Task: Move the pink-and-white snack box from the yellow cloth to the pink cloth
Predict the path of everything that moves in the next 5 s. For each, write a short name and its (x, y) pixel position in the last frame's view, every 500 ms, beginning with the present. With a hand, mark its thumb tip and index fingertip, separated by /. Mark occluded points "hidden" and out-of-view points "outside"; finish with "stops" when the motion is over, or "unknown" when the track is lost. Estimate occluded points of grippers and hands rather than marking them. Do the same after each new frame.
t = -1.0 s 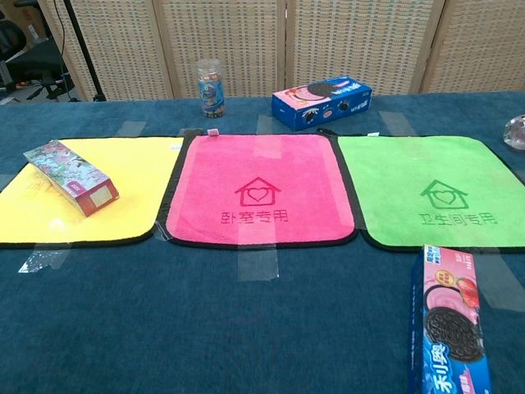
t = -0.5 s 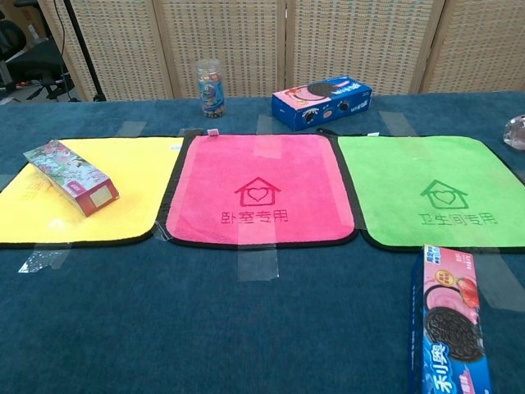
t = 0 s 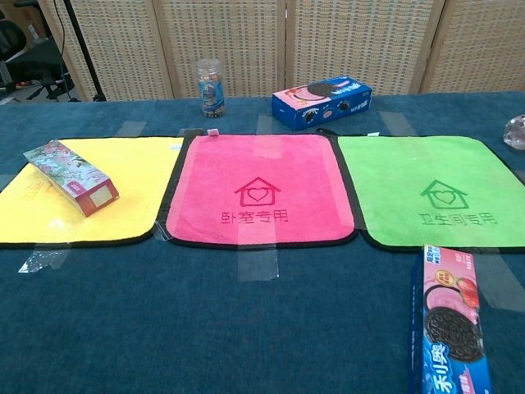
pink-and-white floral snack box: (71, 177) (71, 177) (71, 177) (75, 177) (94, 175) (137, 176) (185, 175) (233, 179) (252, 181) (260, 182) (260, 182)
left robot hand: outside outside outside (16, 136)/(30, 126) (65, 132)/(74, 120) (129, 136)/(131, 121) (182, 135)/(179, 121) (235, 141)/(228, 127) (248, 130)/(240, 116) (224, 99)/(207, 75) (125, 113)/(109, 34)

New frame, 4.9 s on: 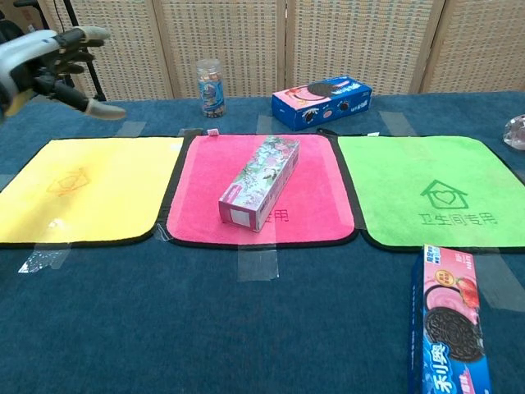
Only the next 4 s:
pink-and-white floral snack box: (260, 182) (260, 182) (260, 182) (260, 182) (260, 182) (278, 179) (353, 169) (422, 165) (436, 164)
right robot hand: outside outside (523, 127)/(444, 62) (326, 125)/(265, 113) (247, 151)/(209, 163) (271, 166)/(253, 189) (348, 160)/(334, 189) (423, 151)/(405, 183) (454, 117)/(401, 53)

